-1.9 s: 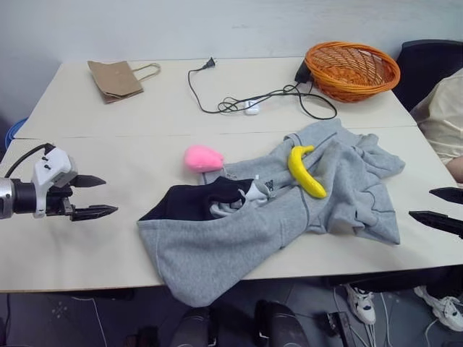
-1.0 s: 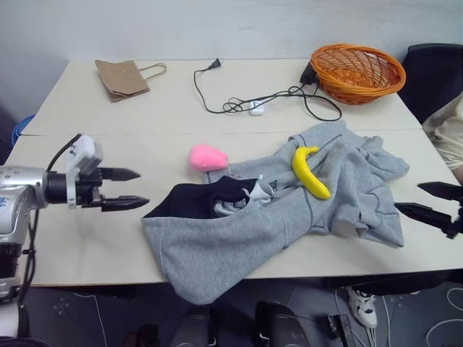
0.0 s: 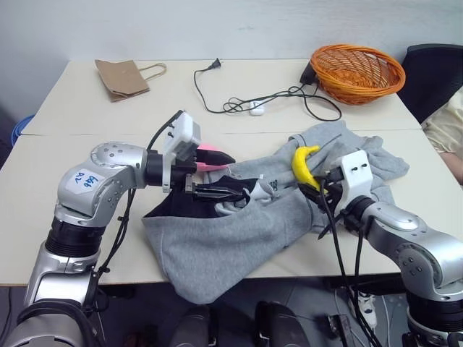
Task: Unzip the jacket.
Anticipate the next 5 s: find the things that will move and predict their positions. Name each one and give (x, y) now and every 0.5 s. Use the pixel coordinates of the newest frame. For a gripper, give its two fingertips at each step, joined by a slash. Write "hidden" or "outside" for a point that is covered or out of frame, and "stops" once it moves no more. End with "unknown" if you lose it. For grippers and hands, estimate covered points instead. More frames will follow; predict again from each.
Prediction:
gray hooded jacket: (271, 208) (276, 209) (281, 209) (284, 210) (284, 210) (284, 210) (284, 210) (283, 210) (278, 209) (268, 209) (252, 216)
yellow banana: (305, 172) (346, 152) (388, 133) (456, 157) (446, 187) (436, 218) (430, 236) (430, 236) (428, 235) (419, 230) (417, 229)
pink plush zipper charm: (205, 158) (209, 158) (213, 158) (216, 158) (216, 158) (216, 158) (216, 158) (215, 158) (208, 157) (195, 154) (185, 151)
left gripper: (236, 160)/(245, 195) (250, 163)/(256, 199) (265, 166)/(268, 203) (277, 177)/(277, 213) (285, 197)/(282, 232) (293, 217)/(287, 251) (297, 231)/(289, 258) (290, 239)/(286, 245) (280, 235)/(277, 240) (240, 232)/(237, 237) (208, 236)/(204, 242)
right gripper: (313, 178)/(297, 185) (349, 164)/(335, 171) (385, 151)/(374, 156) (453, 173)/(441, 176) (447, 176)/(432, 180) (441, 179)/(423, 184) (409, 154)/(399, 190) (383, 165)/(376, 192) (377, 184)/(375, 191) (377, 196)/(375, 203) (368, 227)/(366, 234)

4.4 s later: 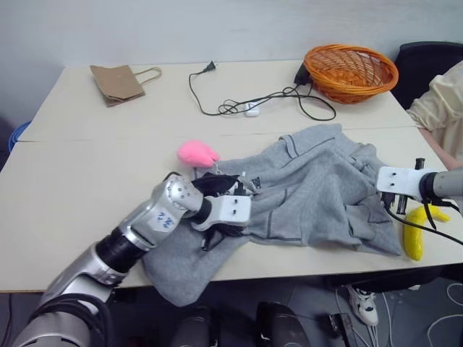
gray hooded jacket: (271, 208) (255, 214) (239, 221) (226, 226) stops
pink plush zipper charm: (198, 154) (187, 152) (176, 150) (168, 148) (174, 146) (174, 141) (180, 134) (190, 126) (215, 108) (265, 175) (276, 199)
left gripper: (246, 231)/(243, 236) (214, 235)/(211, 241) (182, 240)/(178, 246) (157, 244)/(153, 250) (165, 199)/(159, 224) (174, 148)/(171, 163) (181, 122)/(182, 126) (187, 118)/(188, 121) (208, 101)/(208, 106) (261, 161)/(264, 174) (256, 173)/(256, 198)
right gripper: (378, 190)/(377, 197) (370, 221)/(368, 228) (361, 251)/(359, 260) (354, 275)/(352, 284) (345, 228)/(343, 264) (322, 188)/(315, 231) (306, 170)/(295, 210) (300, 164)/(288, 203) (301, 163)/(287, 200) (311, 187)/(294, 221) (315, 193)/(300, 229)

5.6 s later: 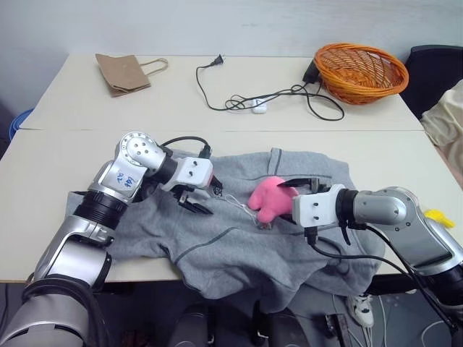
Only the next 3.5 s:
pink plush zipper charm: (273, 198) (273, 202) (343, 184) hidden hidden hidden hidden (340, 210)
left gripper: (223, 187)/(213, 214) (221, 194)/(216, 213) (216, 200)/(213, 220) (212, 202)/(208, 223) (213, 203)/(210, 223) (211, 205)/(208, 224) (187, 190)/(184, 215) (138, 176)/(139, 208)
right gripper: (277, 184)/(278, 215) (283, 201)/(285, 207) (357, 184)/(354, 193) outside outside outside outside (416, 165)/(403, 195)

